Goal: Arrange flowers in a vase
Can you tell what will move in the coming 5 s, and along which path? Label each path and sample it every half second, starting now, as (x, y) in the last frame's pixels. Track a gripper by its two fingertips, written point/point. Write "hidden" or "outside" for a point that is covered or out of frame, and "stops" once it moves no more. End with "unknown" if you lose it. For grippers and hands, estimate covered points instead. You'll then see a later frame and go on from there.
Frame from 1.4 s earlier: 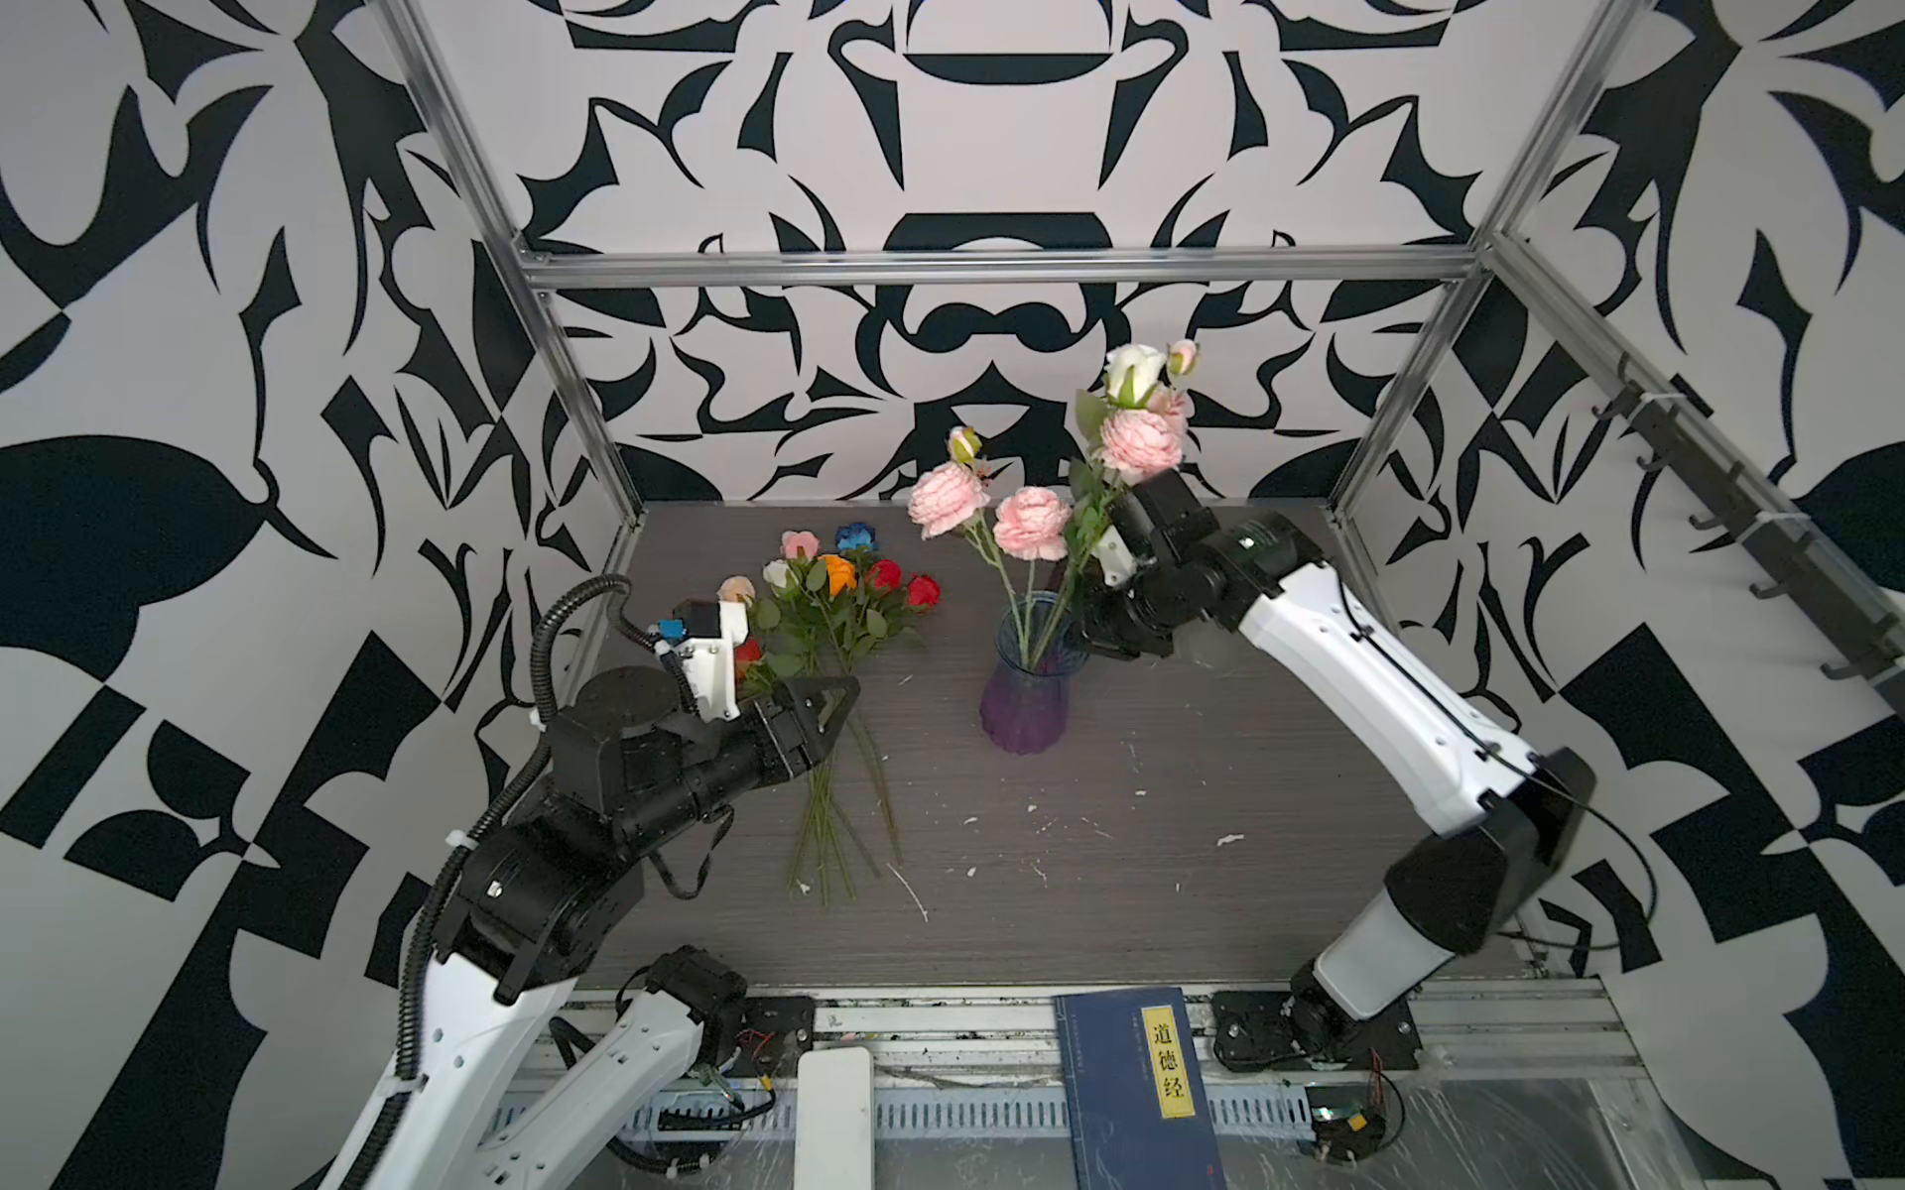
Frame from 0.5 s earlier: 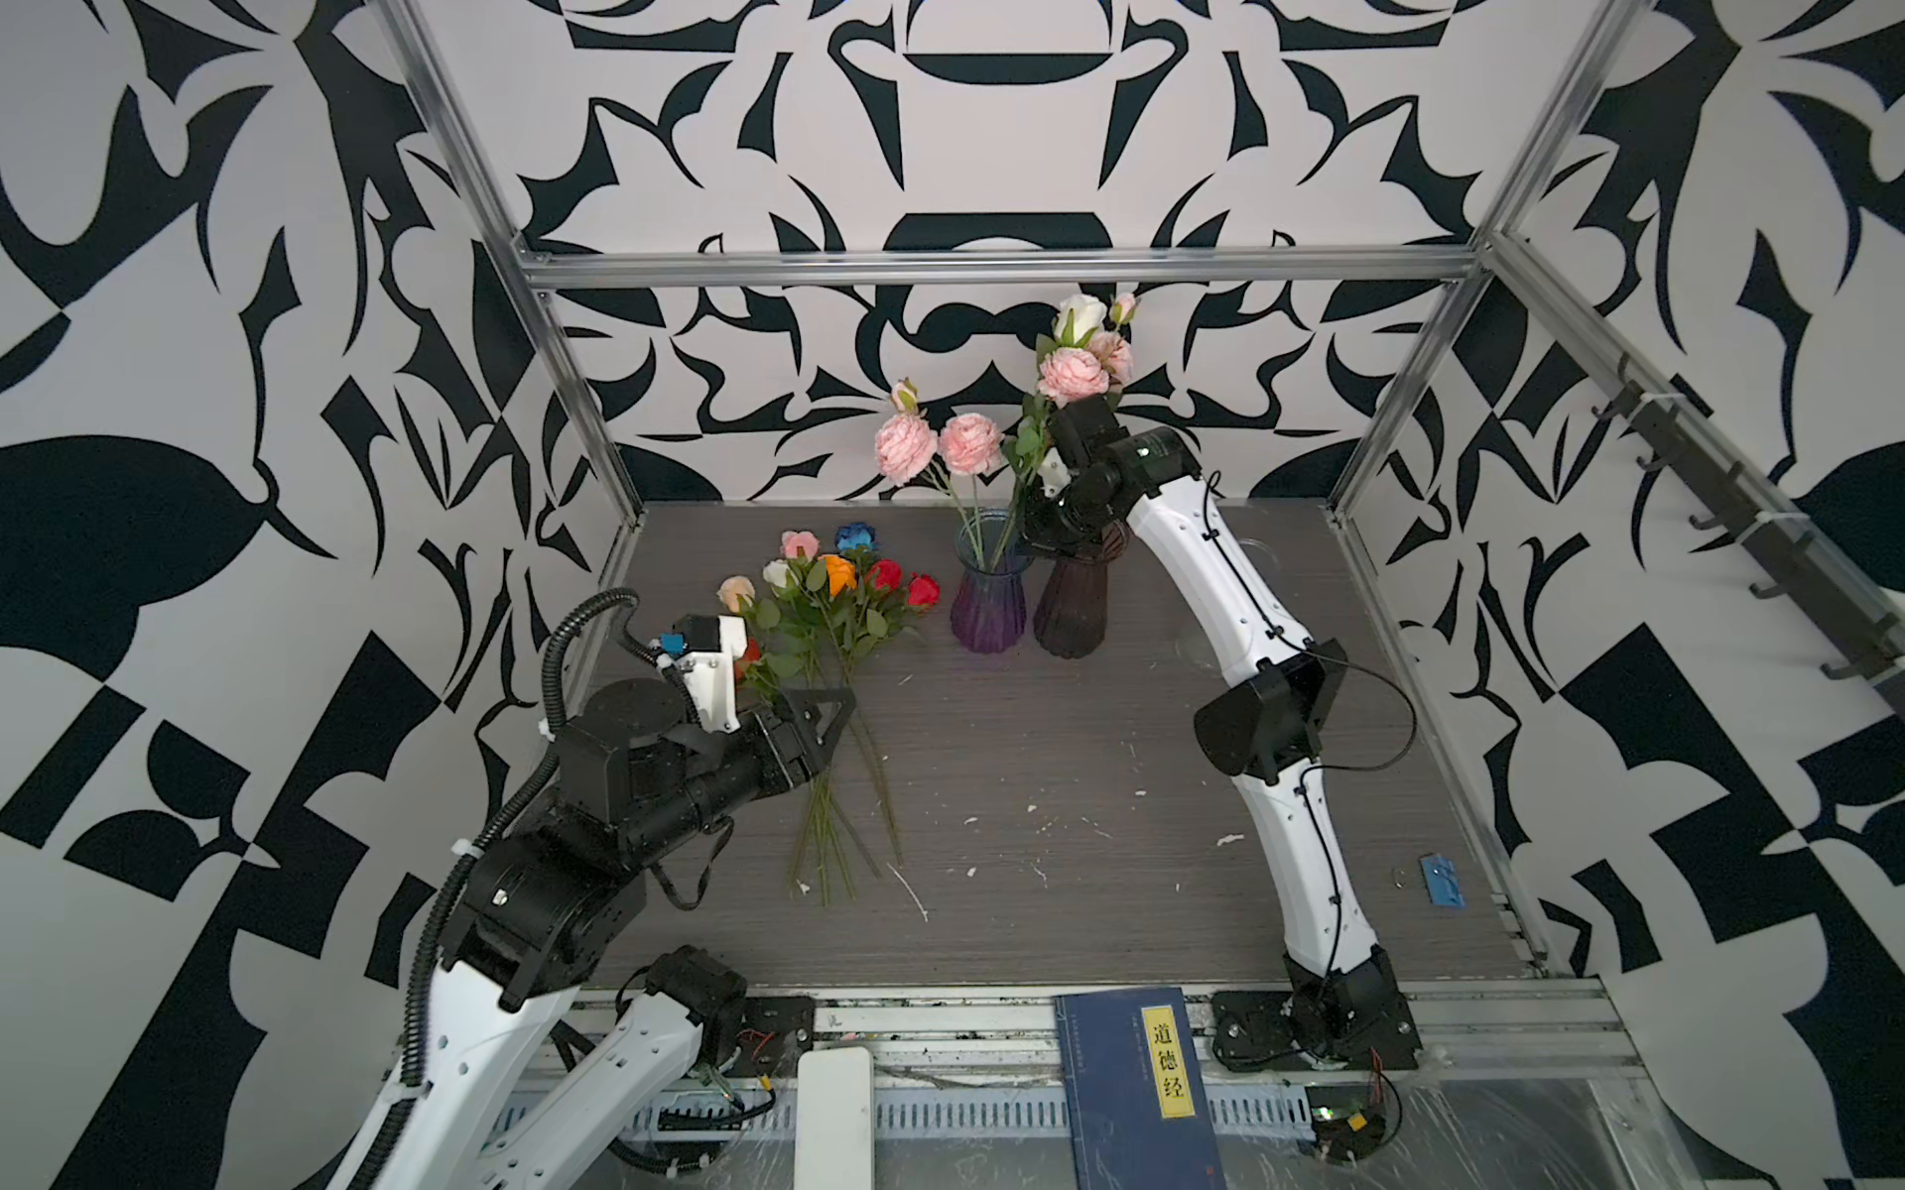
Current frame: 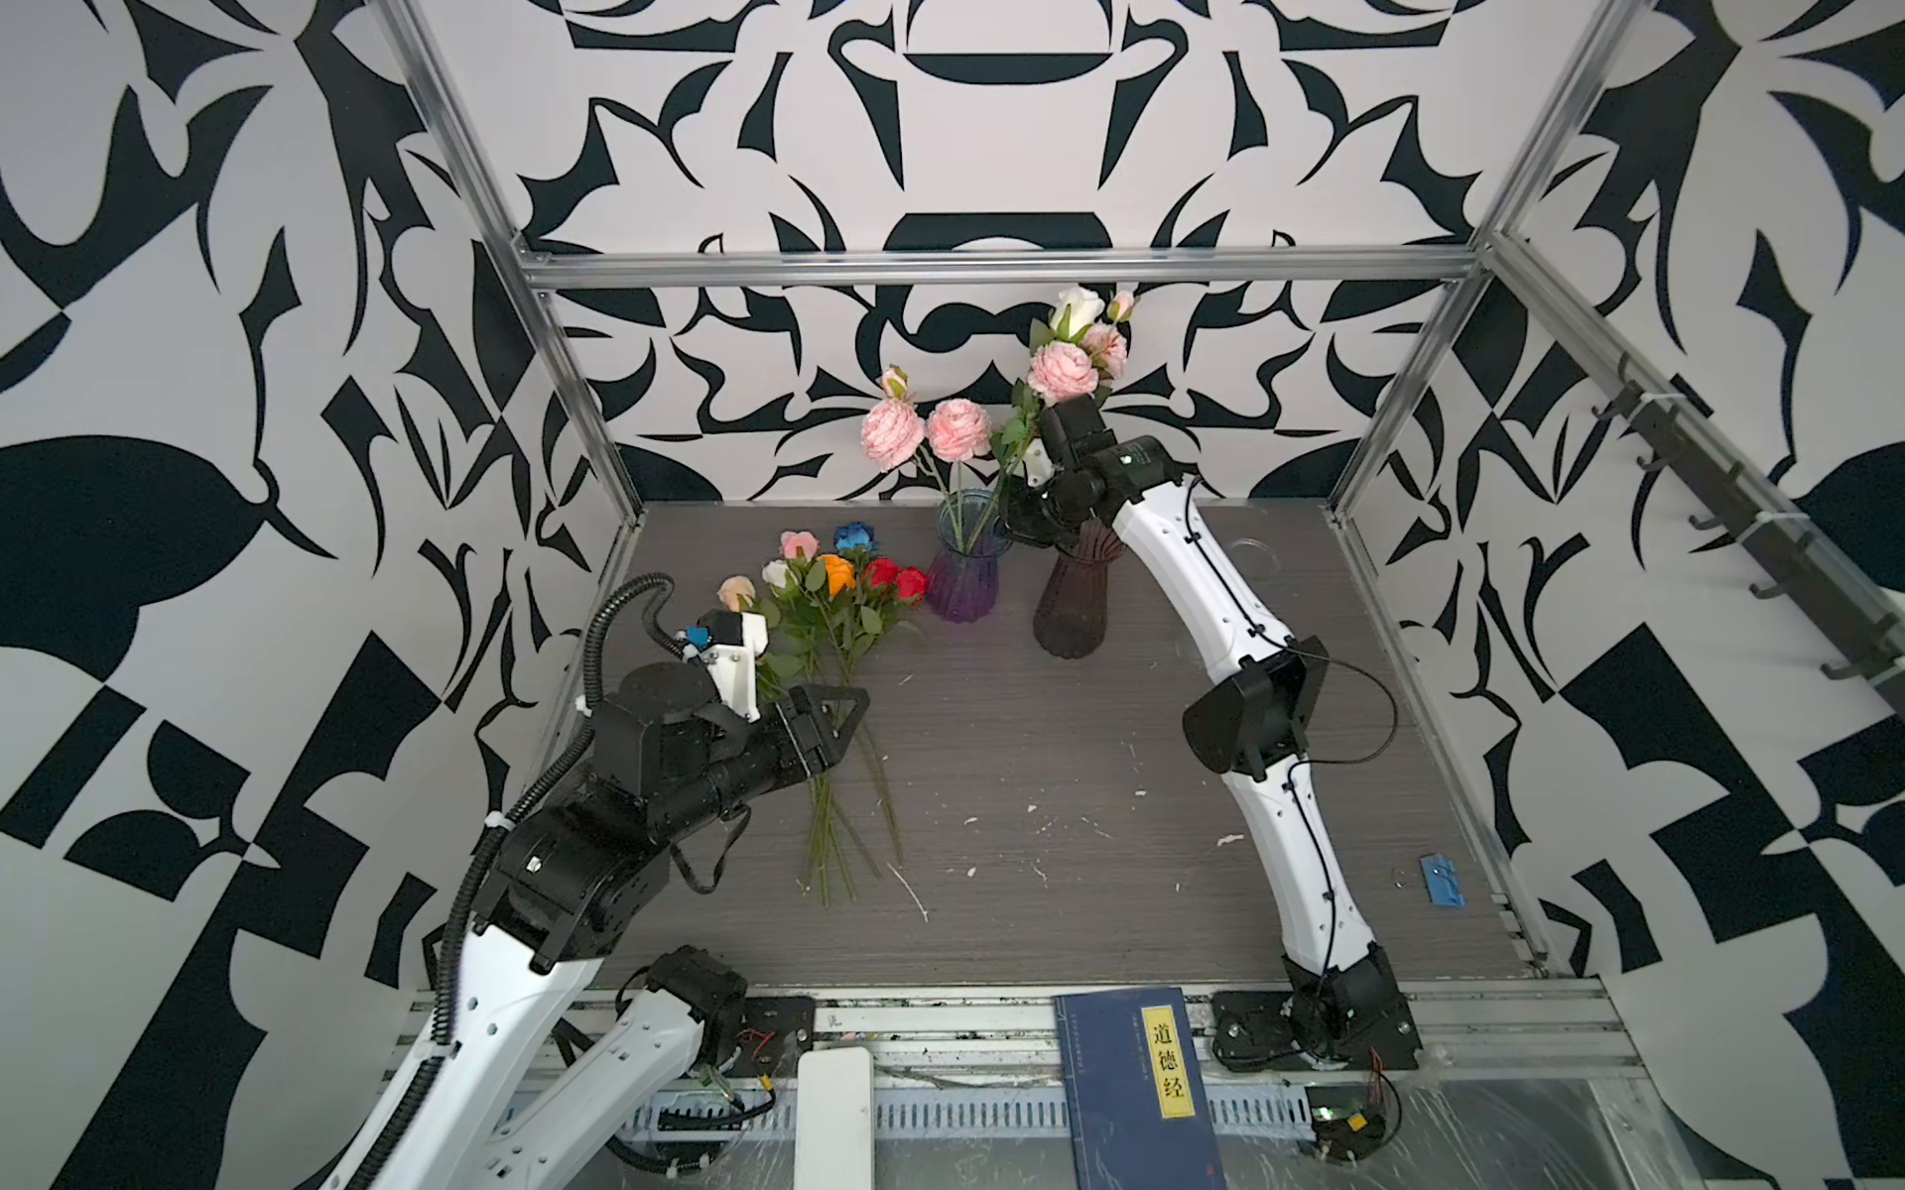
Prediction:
dark red ribbed glass vase: (1077, 589) (1077, 589) (1077, 589) (1079, 591) (1086, 599) (1094, 608) (1117, 674) (1122, 818) (1114, 810) stops
robot's left gripper: (833, 710)/(867, 697) (834, 710)/(869, 697) (833, 711)/(867, 698) (835, 718)/(869, 704) (855, 722)/(888, 707) (882, 711)/(915, 695) (878, 704)/(911, 689) (893, 695)/(926, 679) (894, 680)/(929, 663) (901, 591)/(934, 573) (906, 542)/(937, 524)
robot's right gripper: (995, 532)/(1000, 533) (982, 512)/(998, 517) (974, 499)/(998, 506) (1035, 489)/(1057, 495) (1113, 529)/(1146, 537) (1114, 546)/(1118, 547) (1150, 636)/(1153, 636) (1166, 775)/(1169, 775) (1154, 766)/(1161, 768) (1166, 711)/(1203, 724) (1184, 749)/(1213, 769)

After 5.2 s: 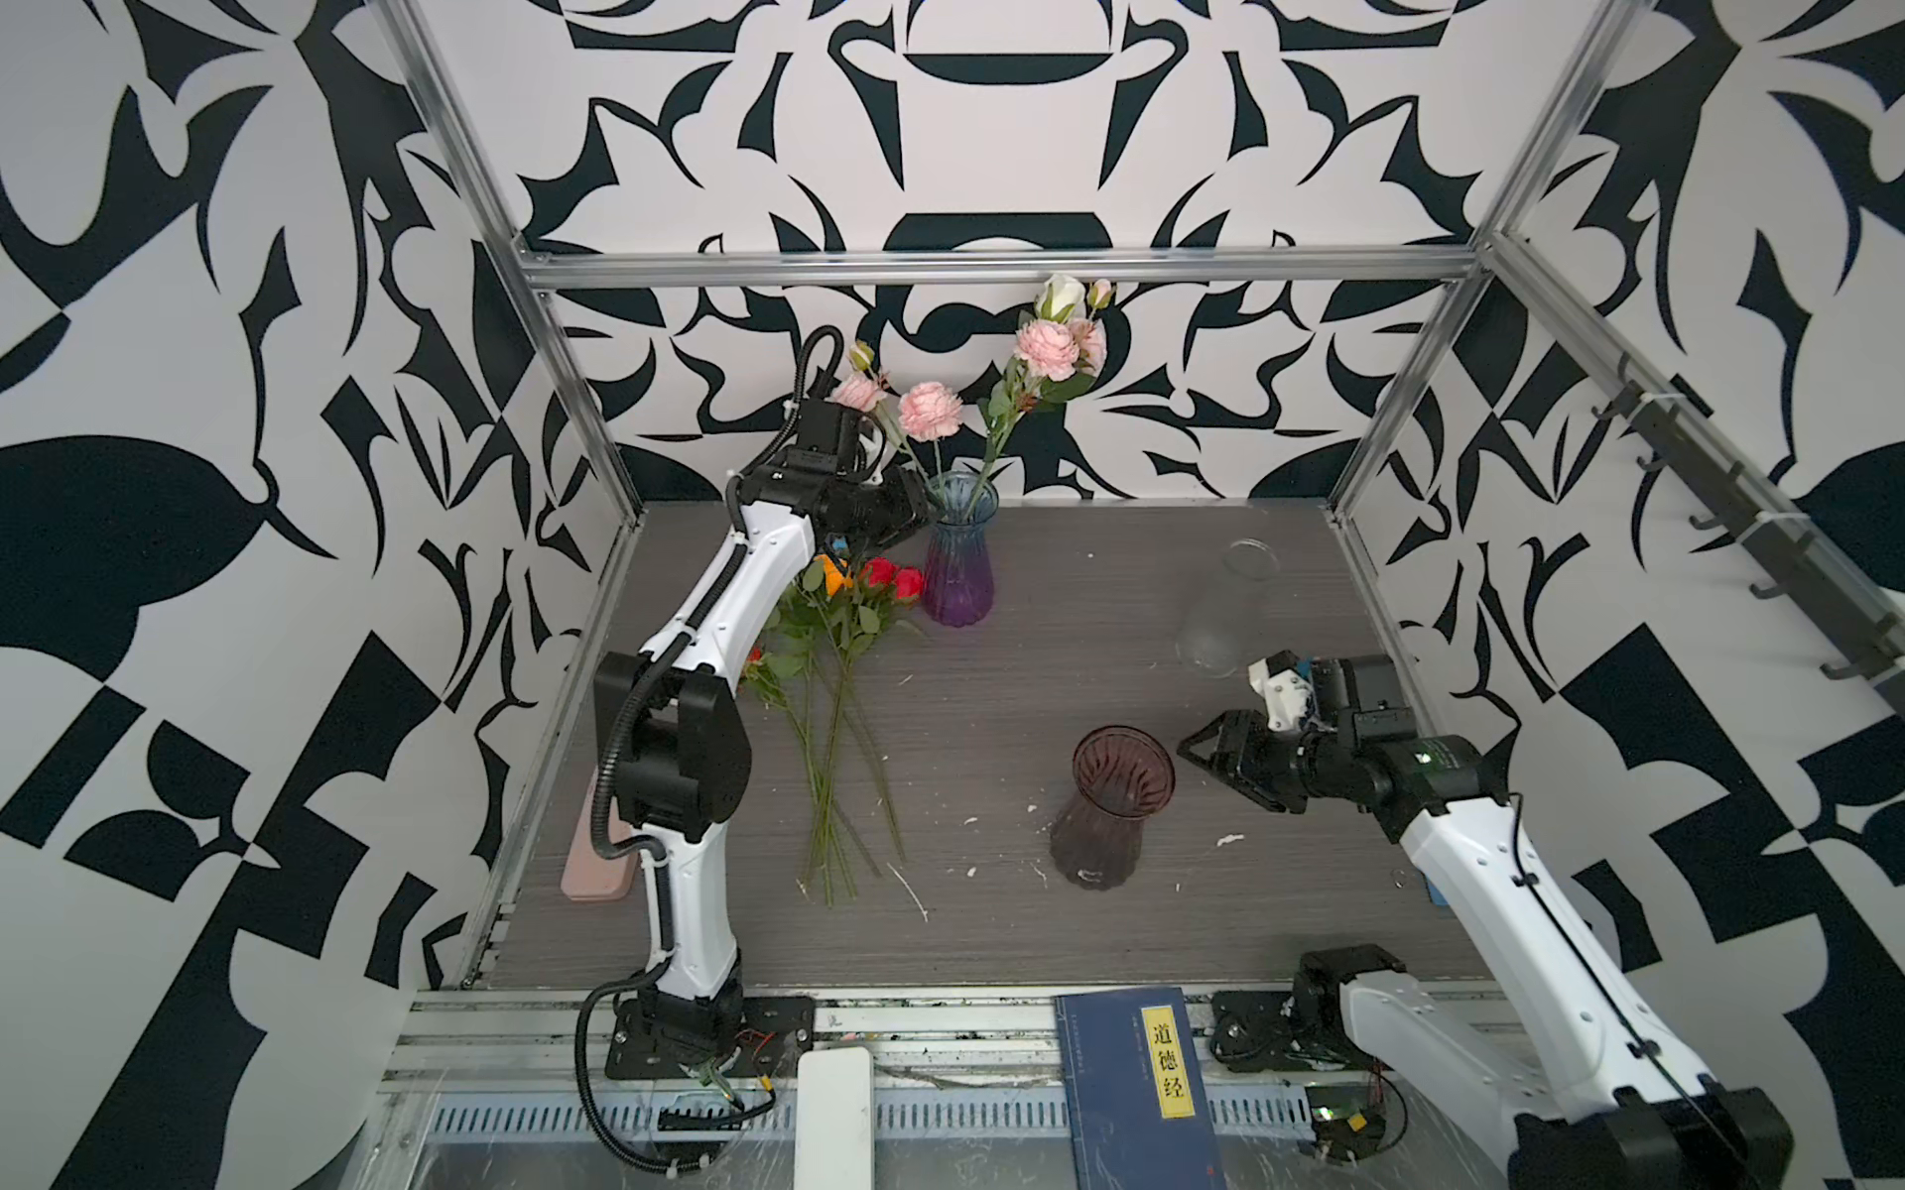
purple and blue glass vase: (958, 553) (958, 553) (958, 553) (975, 556) (963, 554) (933, 552) (901, 550) (869, 548) stops
tall pink and white peony sprig: (1039, 363) (1039, 363) (1039, 363) (1022, 368) (1037, 374) (1021, 391) (995, 411) (969, 430) (951, 405) (935, 369) (941, 369)
short pink peony sprig: (896, 422) (900, 419) (905, 416) (905, 421) (907, 418) (883, 416) (852, 415) (822, 414) (808, 412) (798, 411) hidden
pink rose: (810, 625) (810, 625) (810, 625) (810, 625) (810, 625) (791, 633) (769, 643) (746, 653) stops
red rose: (857, 646) (857, 646) (857, 646) (857, 646) (857, 646) (841, 646) (820, 646) (799, 646) stops
bunch of multicolored roses: (830, 652) (830, 652) (830, 652) (830, 652) (830, 652) (812, 657) (789, 664) (767, 671) stops
robot's left gripper: (915, 528)/(943, 511) (919, 510)/(932, 503) (923, 513)/(937, 506) (932, 515)/(936, 512) (921, 510)/(926, 509) (887, 506)/(892, 505) (822, 511)/(827, 510) (819, 510)/(824, 508) (810, 511)/(837, 503) (806, 516)/(848, 503) (950, 397)/(980, 395)

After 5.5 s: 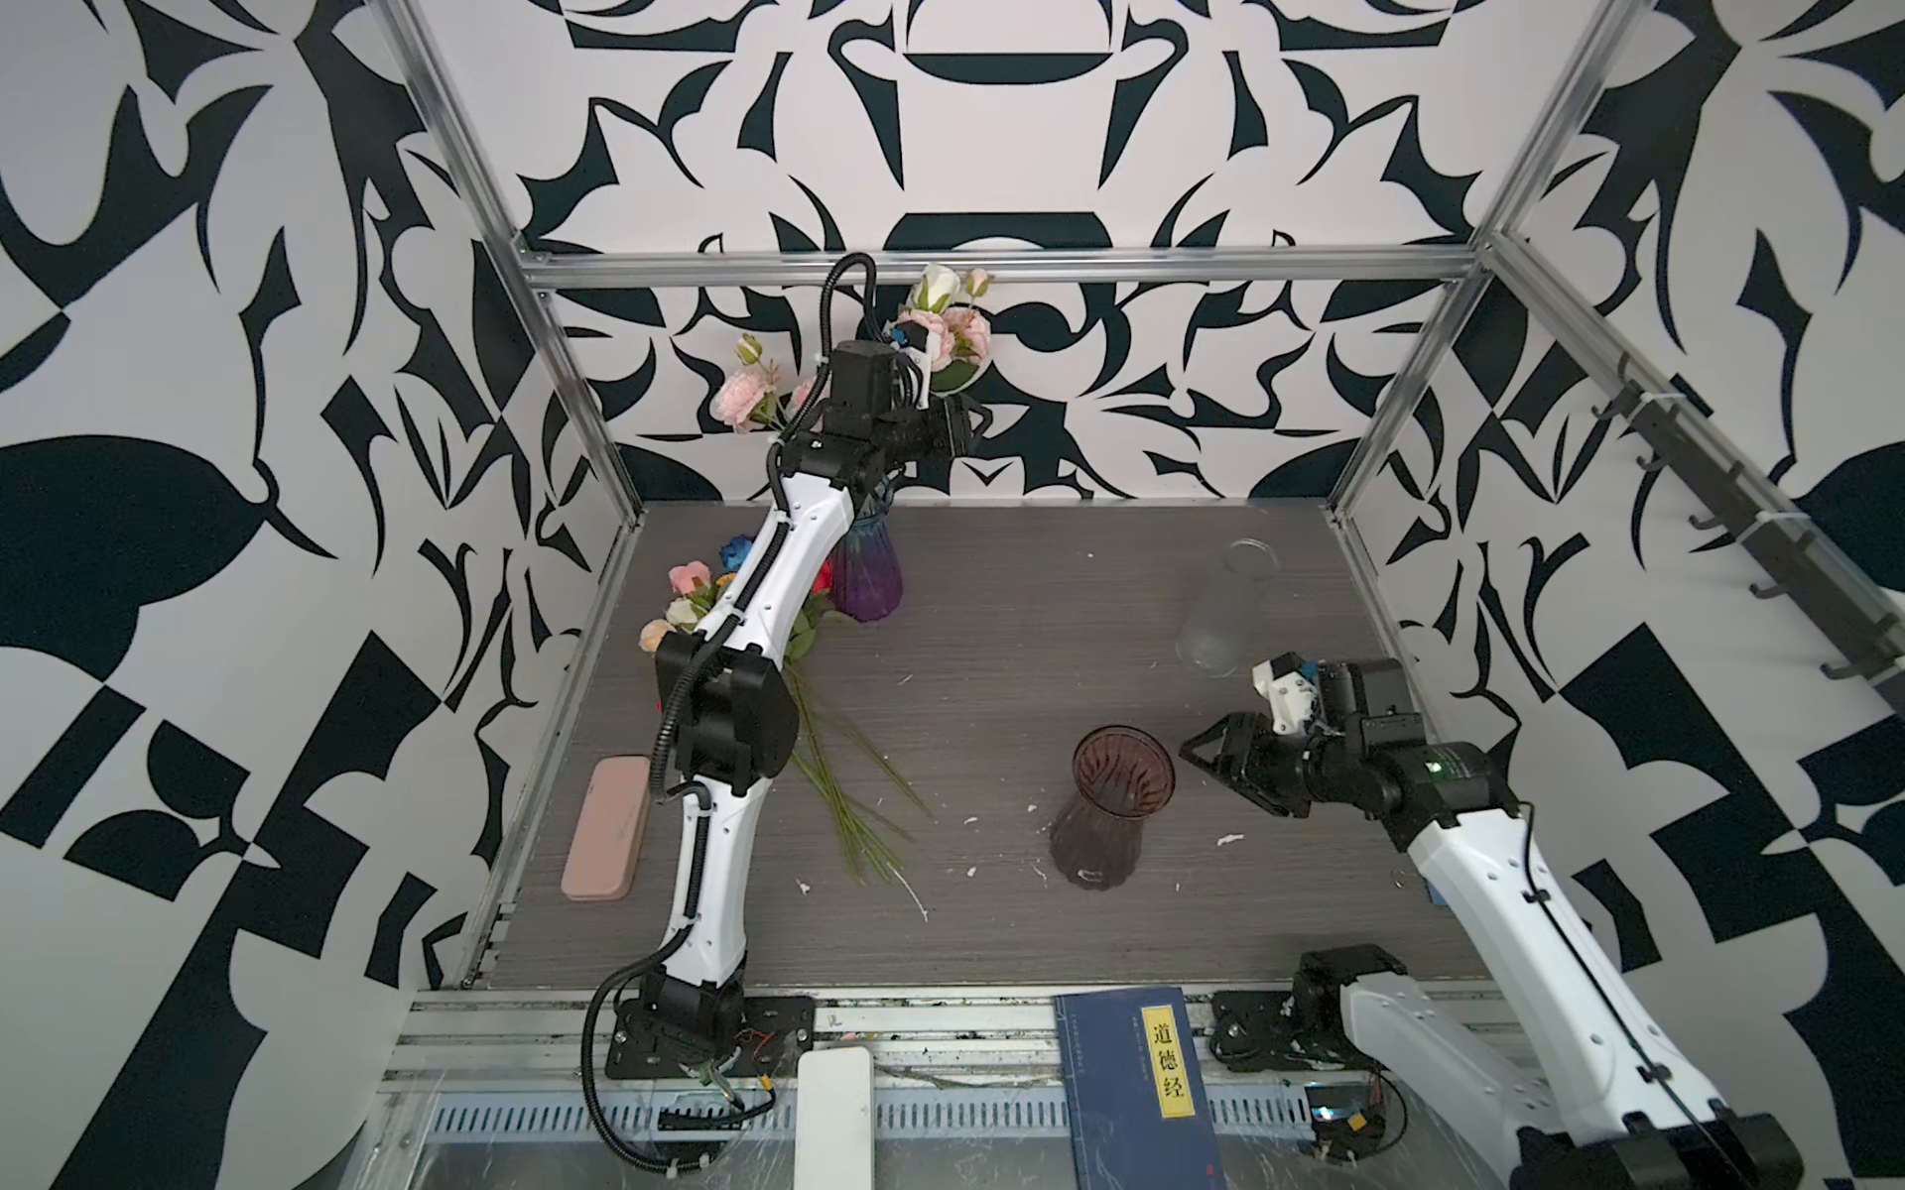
tall pink and white peony sprig: (935, 357) (929, 357) (880, 349) (860, 347) stops
robot's left gripper: (962, 421)/(992, 419) (903, 394)/(950, 398) (841, 377)/(891, 378) (839, 381)/(893, 379) (779, 347)/(841, 332) (772, 701)/(811, 682) (749, 751)/(781, 722) (747, 678)/(769, 659) (760, 648)/(772, 637) (768, 651)/(768, 651) (726, 589)/(726, 589)
robot's right gripper: (1184, 750)/(1211, 769) (1183, 753)/(1210, 773) (1183, 753)/(1211, 773) (1183, 753)/(1211, 773) (1186, 757)/(1214, 776) (1207, 770)/(1239, 784) (1203, 793)/(1233, 807) stops

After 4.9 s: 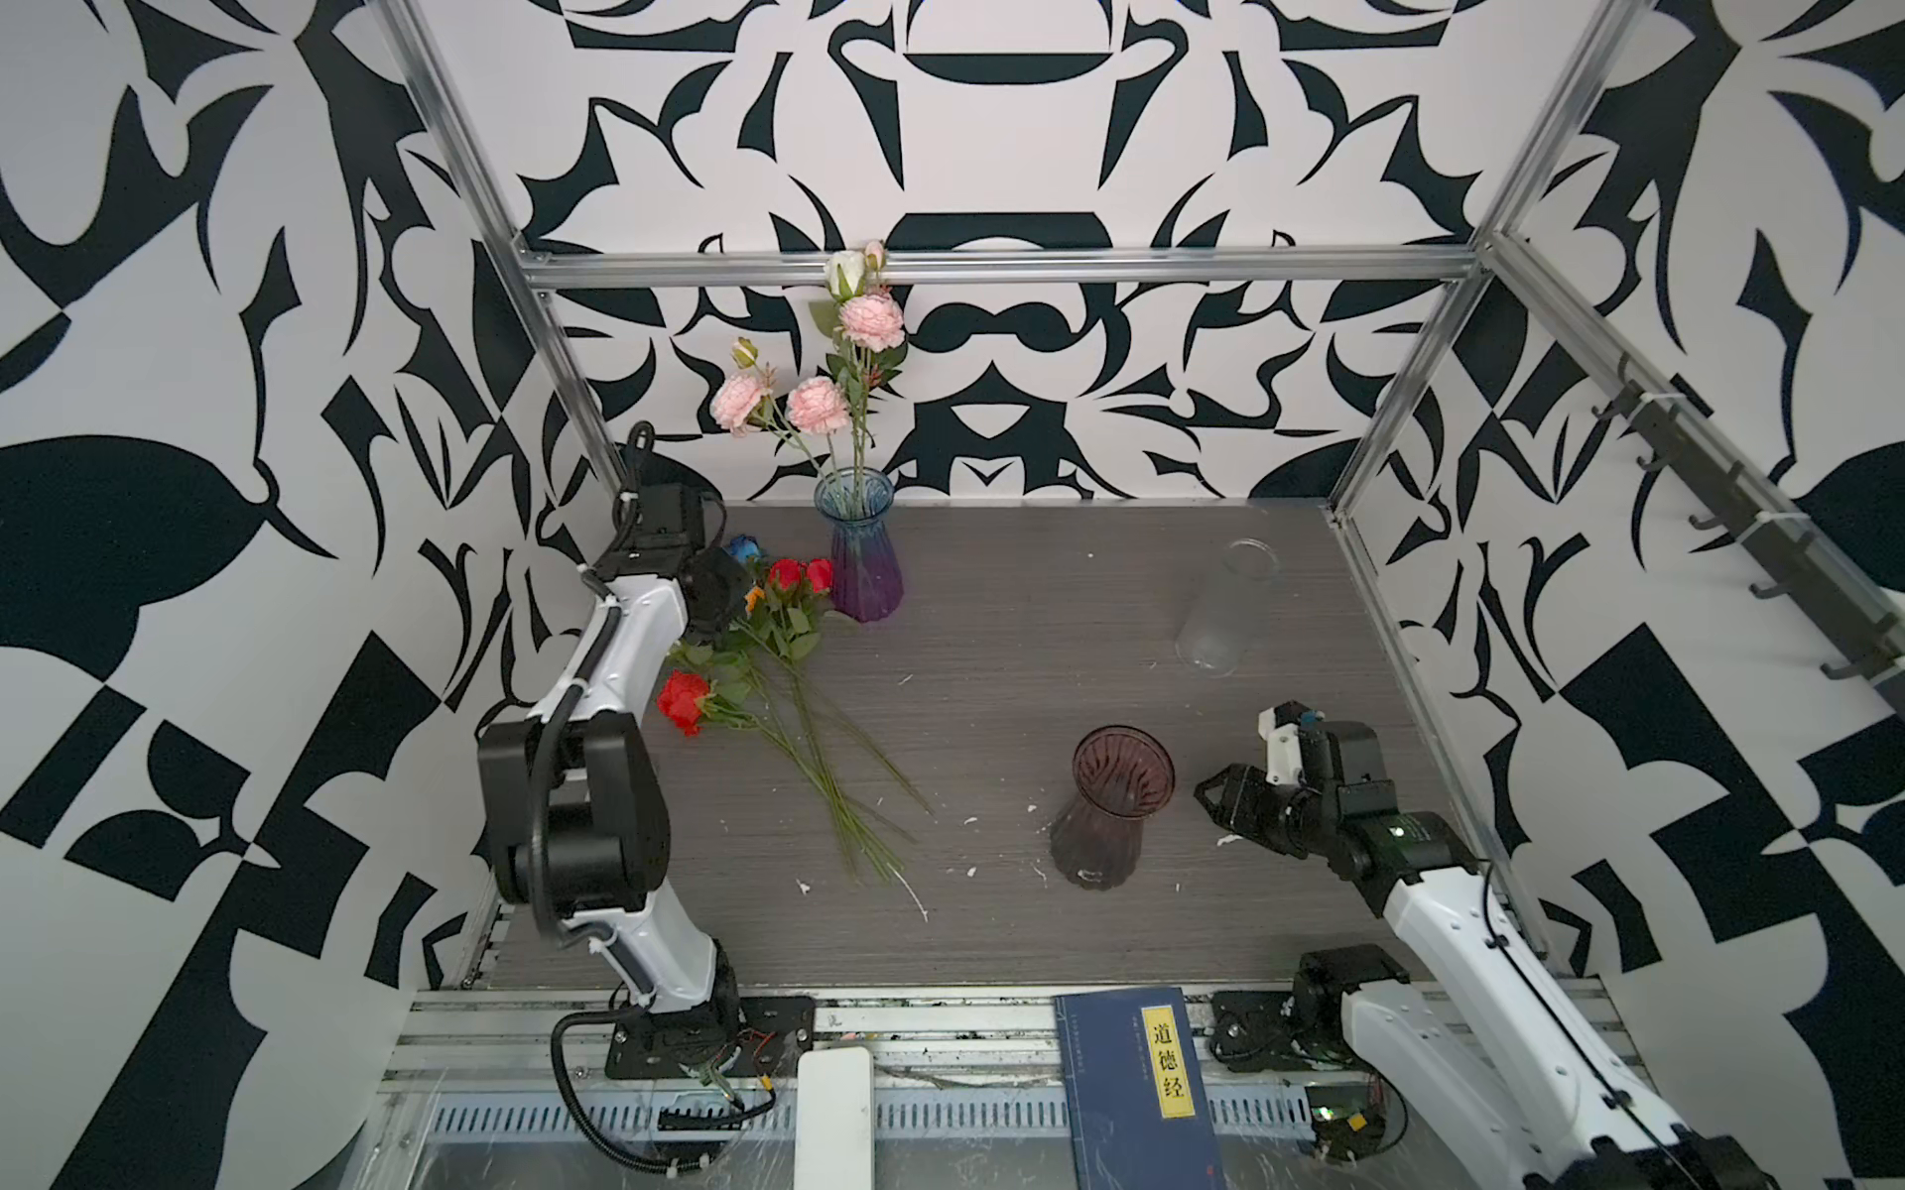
pink rose: (741, 654) (741, 654) (741, 654) (741, 654) (716, 599) (713, 588) (741, 649) (741, 649) (743, 647) (690, 569) (805, 457)
red rose: (795, 646) (795, 646) (795, 646) (795, 643) (774, 594) (768, 586) (789, 637) (789, 637) (789, 637) (789, 637) hidden
robot's left gripper: (733, 602)/(733, 602) (747, 647)/(769, 623) (768, 662)/(779, 649) (772, 652)/(774, 649) (750, 590)/(753, 587) (734, 538)/(735, 538) (792, 633)/(803, 620) (817, 693)/(823, 686) (813, 677)/(820, 670) (792, 639)/(792, 639) (819, 510)/(820, 509)

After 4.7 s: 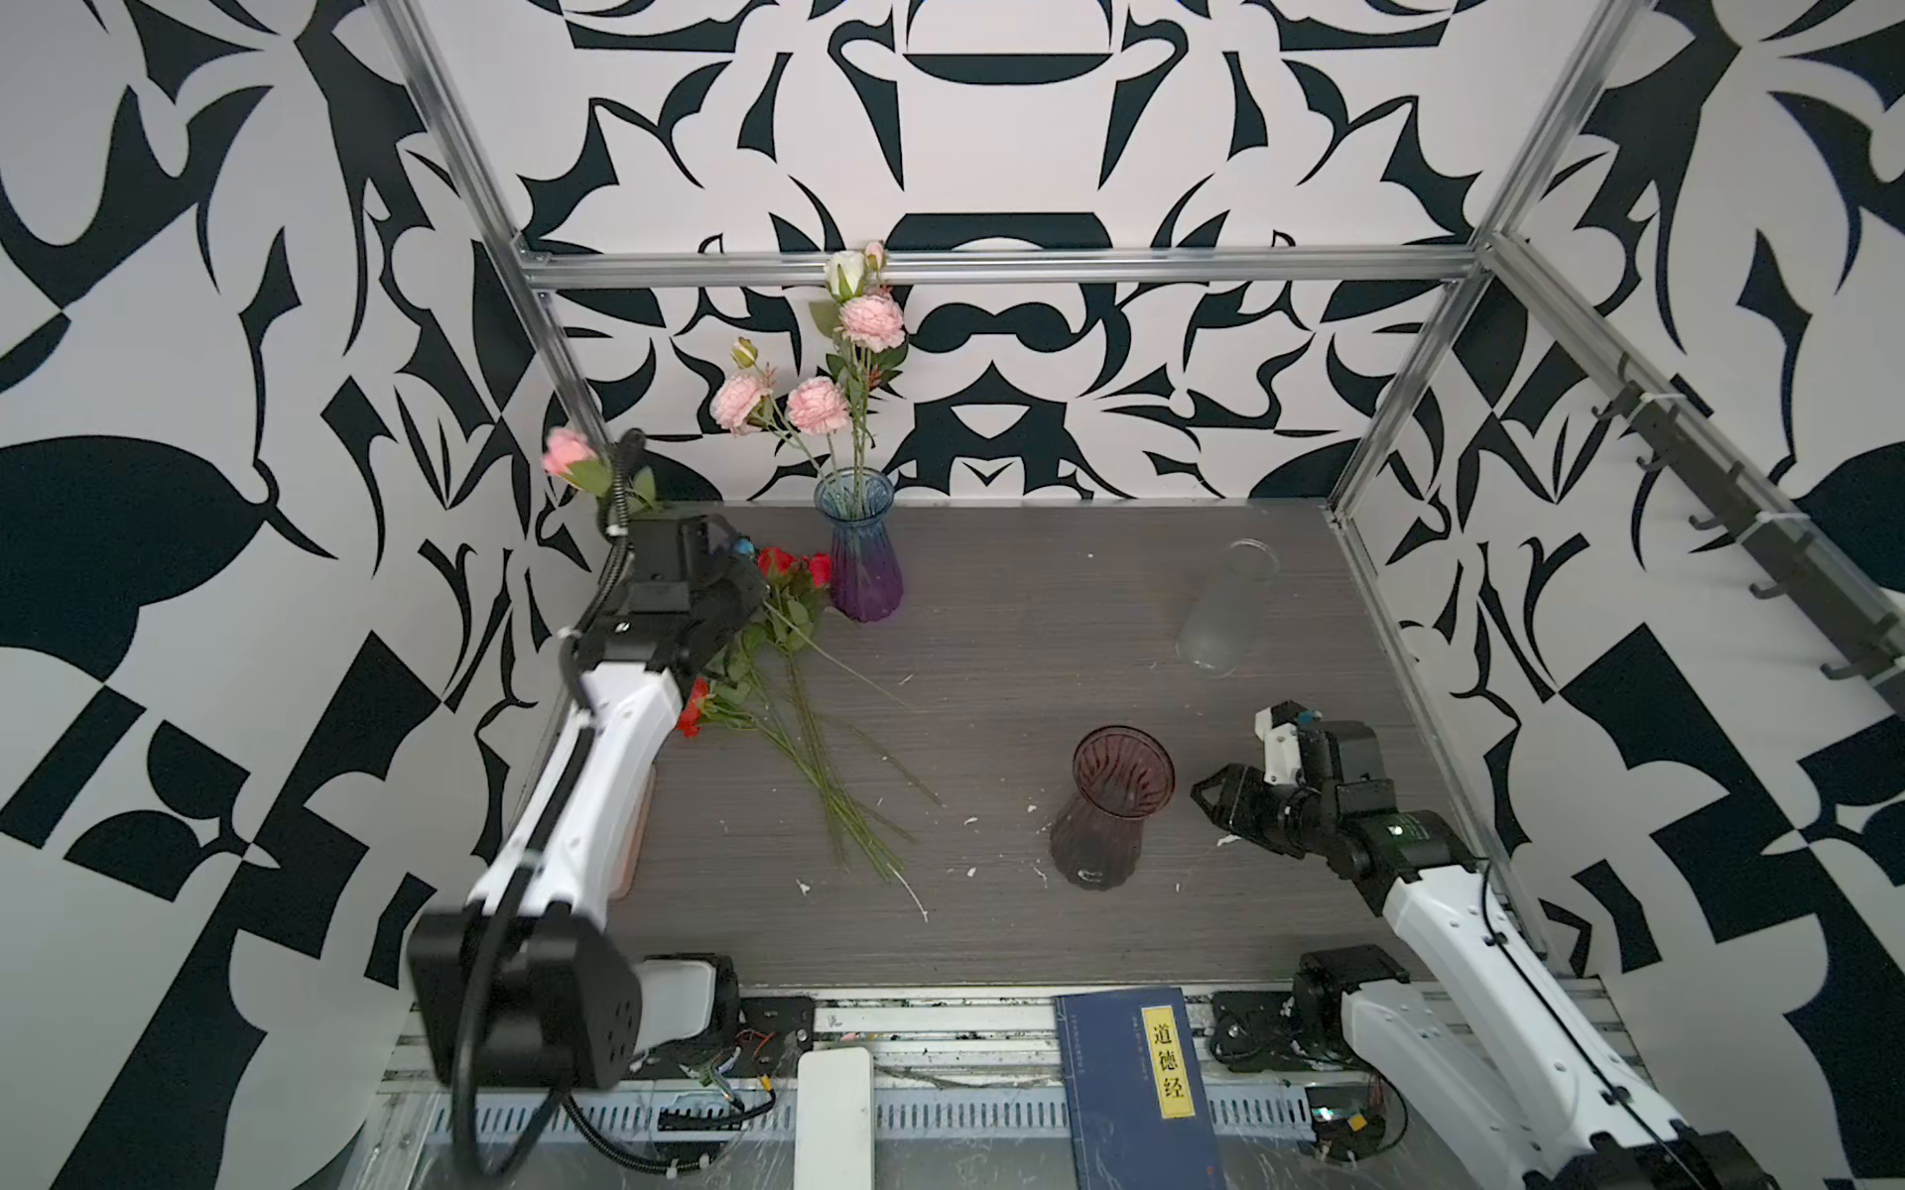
dark red ribbed glass vase: (1110, 806) (1110, 806) (1110, 806) (1110, 806) (1110, 806) (1099, 806) (1073, 767) (1052, 717) (1049, 694) stops
pink rose: (661, 535) (877, 418) (1047, 460) (1167, 569) (1174, 595) (1173, 598) (1076, 556) (1019, 517) (1015, 497) stops
robot's left gripper: (749, 583)/(750, 583) (951, 517)/(952, 517) (1101, 581)/(1102, 581) (1107, 622)/(1160, 665) (943, 659)/(994, 685) (880, 672)/(936, 692) (847, 676)/(903, 697) (825, 687)/(882, 705) (816, 688)/(906, 716) (814, 693)/(903, 713) (772, 736)/(820, 708)
robot's right gripper: (1194, 791)/(1220, 803) (1193, 791)/(1219, 804) (1193, 791)/(1219, 804) (1196, 791)/(1221, 804) (1201, 729)/(1218, 742) (1134, 794)/(1148, 801) (1120, 739)/(1124, 741) (1093, 679)/(1096, 680) (1088, 651)/(1092, 652) (1079, 636)/(1112, 643) (1197, 679)/(1227, 691)

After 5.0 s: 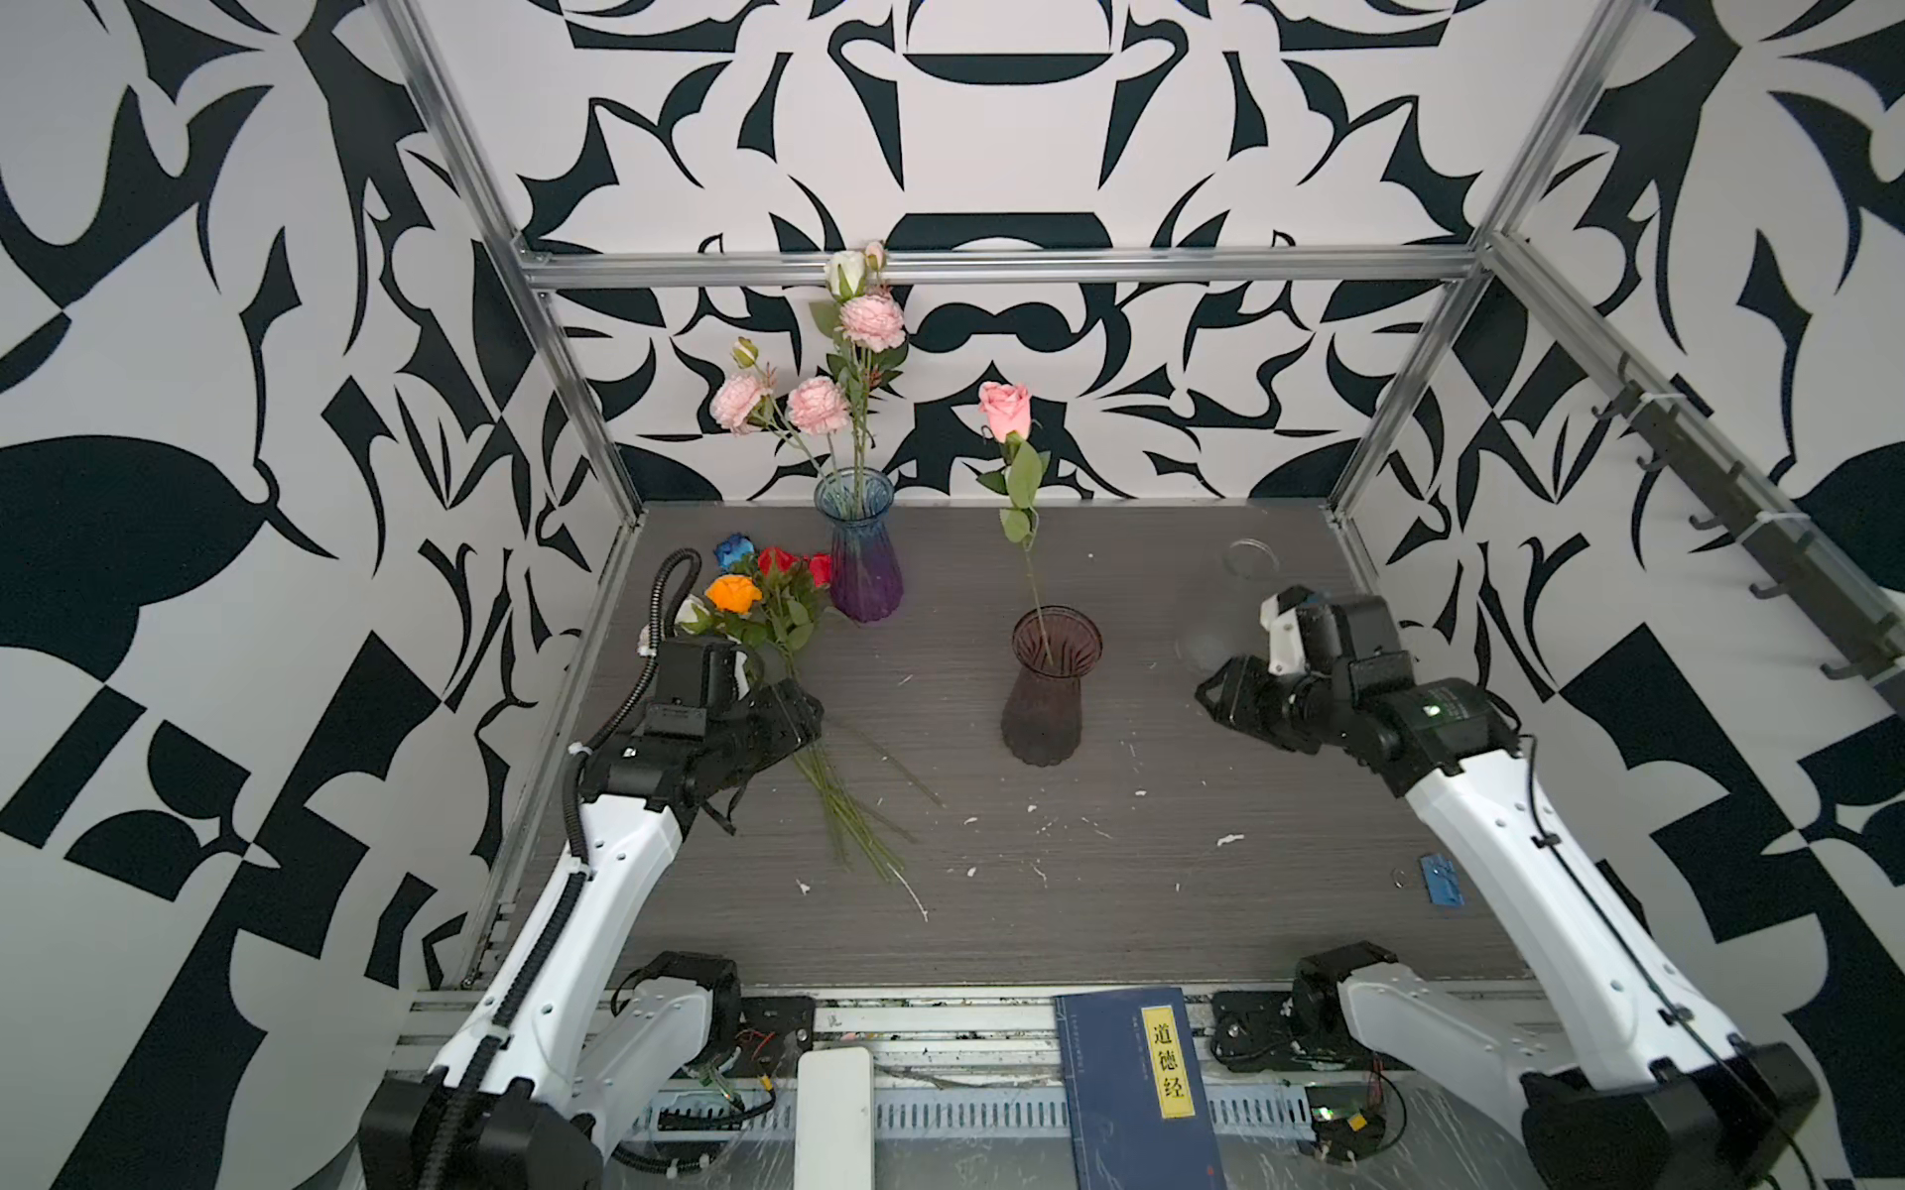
red rose: (789, 637) (789, 637) (789, 637) (789, 637) (779, 613) (750, 572) (803, 436) (915, 355) (1077, 350) (1133, 457) (1160, 518)
robot's left gripper: (774, 735)/(820, 709) (804, 708)/(819, 700) (800, 676)/(808, 673) (792, 680)/(804, 676) (796, 673)/(798, 673) (758, 611)/(760, 610) (779, 562)/(781, 562) (1039, 450)/(1041, 452) (1115, 441)/(1116, 443) (1079, 501)/(1109, 530) (950, 521)/(1015, 553)
robot's right gripper: (1197, 693)/(1226, 705) (1179, 801)/(1205, 814) stops

